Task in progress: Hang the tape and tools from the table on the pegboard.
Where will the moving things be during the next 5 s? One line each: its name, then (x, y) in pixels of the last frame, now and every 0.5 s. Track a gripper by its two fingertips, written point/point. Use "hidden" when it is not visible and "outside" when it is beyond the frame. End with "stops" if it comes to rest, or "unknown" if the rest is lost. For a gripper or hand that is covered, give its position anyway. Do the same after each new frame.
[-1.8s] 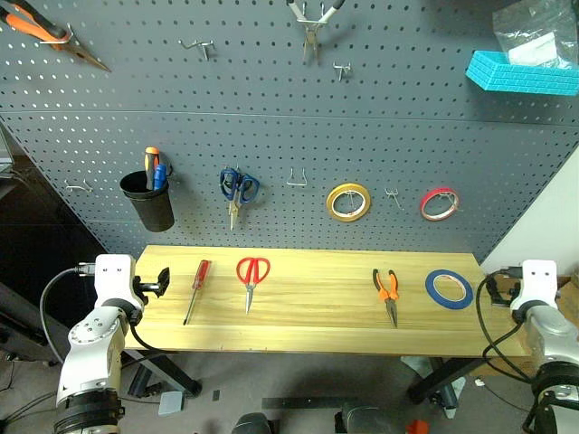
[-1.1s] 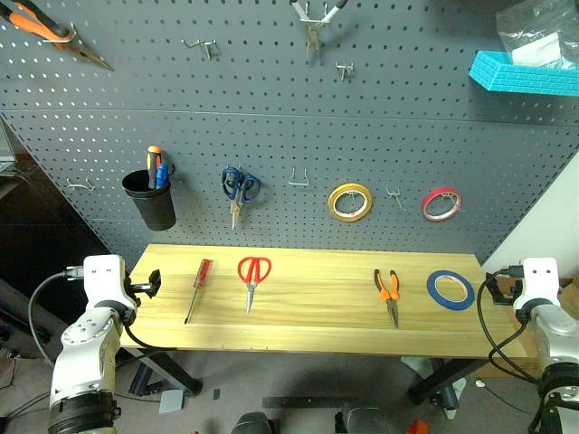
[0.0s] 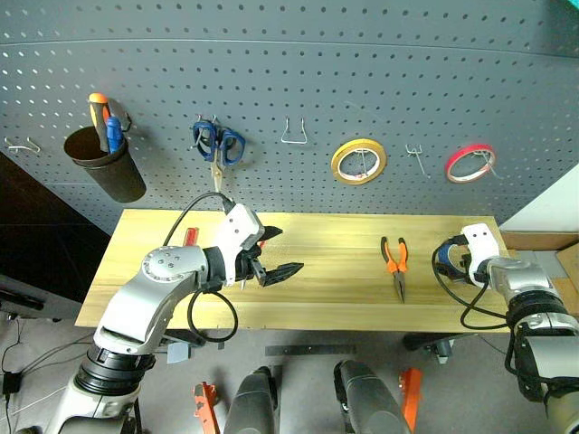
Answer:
blue tape roll: (460, 261) (459, 263) (452, 251) (443, 220) (424, 180) (412, 167) (406, 168) stops
orange and black pliers: (395, 265) (396, 265) (399, 264) (395, 261) (392, 259) (392, 259) (390, 259) (390, 259) (390, 259) (390, 257) (389, 255)
left gripper: (305, 264)/(283, 231) (308, 266)/(289, 231) (312, 257)/(291, 222) (320, 249)/(298, 214) (324, 244)/(303, 207) (323, 240)/(301, 203) (308, 250)/(288, 213) (282, 263)/(267, 225) (281, 265)/(266, 229) (281, 264)/(264, 229) (280, 262)/(261, 228)
right gripper: (442, 263)/(476, 251) (449, 269)/(461, 267) (444, 266)/(455, 262) (429, 242)/(441, 238) (407, 206)/(419, 202) (393, 194)/(414, 188) (374, 225)/(416, 214) (370, 244)/(412, 242) (377, 250)/(406, 249) (380, 251)/(401, 250) (381, 250)/(397, 250)

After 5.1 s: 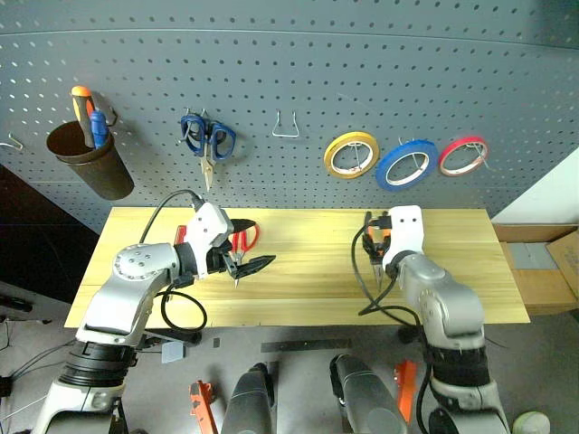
blue tape roll: (406, 165) (406, 167) (411, 173) (413, 180) (415, 182) (420, 184) (420, 185) (419, 186) (421, 186) (419, 182) (418, 178)
orange and black pliers: (378, 244) (337, 185) (305, 109) (275, 56) (281, 73) (294, 98) (308, 121) (309, 127) (309, 129) (306, 129) (303, 129)
red-handled scissors: (240, 246) (241, 246) (245, 249) (248, 251) (250, 251) (254, 250) (257, 250) (257, 250) (258, 250) (256, 250) (253, 249)
red-handled screwdriver: (176, 258) (178, 259) (184, 261) (188, 262) (190, 261) (195, 259) (198, 257) (199, 258) (199, 258) (196, 257) (194, 257)
left gripper: (277, 256)/(257, 222) (255, 231)/(227, 202) (241, 218)/(208, 191) (238, 202)/(201, 176) (254, 196)/(218, 170) (257, 195)/(221, 168) (260, 197)/(224, 170) (265, 200)/(230, 174) (270, 206)/(236, 181) (265, 231)/(232, 217) (260, 256)/(228, 253)
right gripper: (369, 239)/(387, 238) (327, 192)/(347, 186) (292, 119)/(316, 111) (261, 70)/(287, 61) (268, 88)/(293, 81) (282, 112)/(304, 106) (295, 131)/(318, 124) (281, 106)/(321, 97) (265, 72)/(324, 61) (279, 175)/(319, 152) (292, 278)/(314, 242)

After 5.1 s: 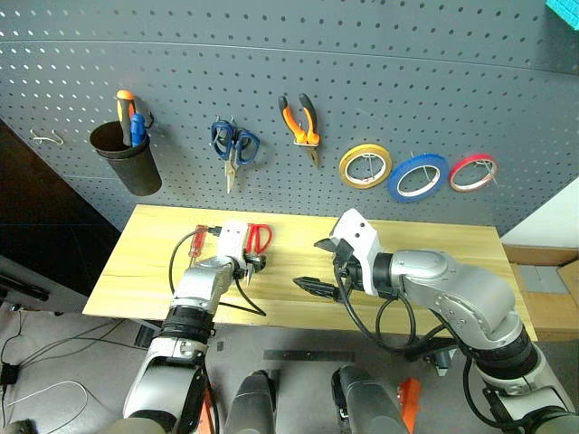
blue tape roll: (418, 177) (413, 173) (410, 172) (411, 172) (412, 172) (413, 172) (413, 172) (411, 172) (410, 172) (418, 166) (413, 164)
orange and black pliers: (302, 128) (296, 124) (292, 124) (293, 124) (293, 123) (292, 123) (292, 123) (292, 123) (291, 123) (293, 114) (288, 112)
red-handled scissors: (252, 248) (252, 245) (256, 246) (236, 212) (215, 179) (199, 153) (222, 158) (219, 156) (218, 156) (213, 146) (207, 146)
red-handled screwdriver: (194, 257) (188, 257) (185, 259) (186, 258) (186, 258) (185, 258) (185, 258) (185, 258) (185, 258) (183, 253) (179, 252)
left gripper: (263, 258)/(233, 254) (261, 256)/(238, 253) (252, 259)/(245, 258) (234, 228)/(225, 225) (216, 197)/(204, 192) (201, 174)/(187, 166) (220, 177)/(210, 172) (233, 209)/(192, 190) (202, 246)/(160, 243) (199, 246)/(169, 245) (187, 242)/(177, 241)
right gripper: (293, 279)/(314, 244) (295, 284)/(316, 247) (302, 277)/(325, 241) (308, 267)/(330, 228) (314, 257)/(334, 216) (318, 248)/(338, 206) (318, 246)/(337, 204) (310, 244)/(331, 202) (264, 242)/(292, 205) (249, 246)/(276, 210) (252, 240)/(280, 204)

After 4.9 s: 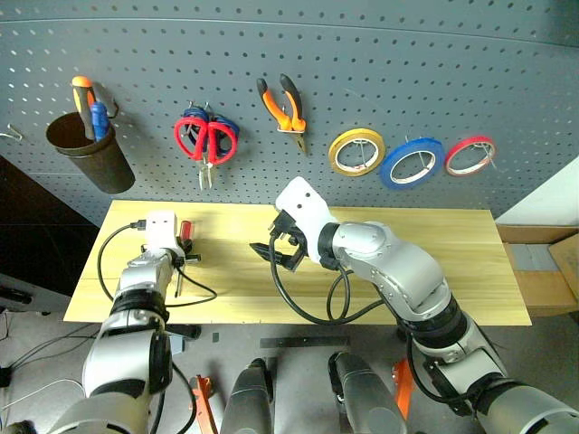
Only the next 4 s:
blue tape roll: (412, 164) (417, 165) (417, 169) (416, 172) (415, 174) (413, 175) hidden (396, 187) (391, 203)
orange and black pliers: (286, 112) (294, 113) (296, 118) (297, 122) (296, 124) (296, 126) (297, 131) (290, 147) (293, 165)
red-handled scissors: (205, 146) (214, 146) (218, 149) (220, 152) (221, 154) (222, 155) (227, 157) (225, 174) (233, 190)
red-handled screwdriver: (182, 254) (168, 244) (110, 128) (74, 68) (82, 77) (101, 110) (137, 145) (135, 163) (152, 179)
left gripper: (189, 244)/(179, 243) (178, 234)/(166, 232) (121, 119)/(98, 114) (84, 57)/(55, 52) (90, 60)/(60, 56) (99, 60)/(52, 58) (115, 16)/(34, 13) (238, 157)/(185, 153) (244, 242)/(203, 241)
right gripper: (249, 244)/(276, 208) (265, 225)/(298, 187) (266, 221)/(287, 172) (260, 207)/(280, 154) (249, 186)/(273, 136) (240, 170)/(268, 121) (242, 166)/(271, 118) (304, 215)/(327, 178) (353, 259)/(385, 241)

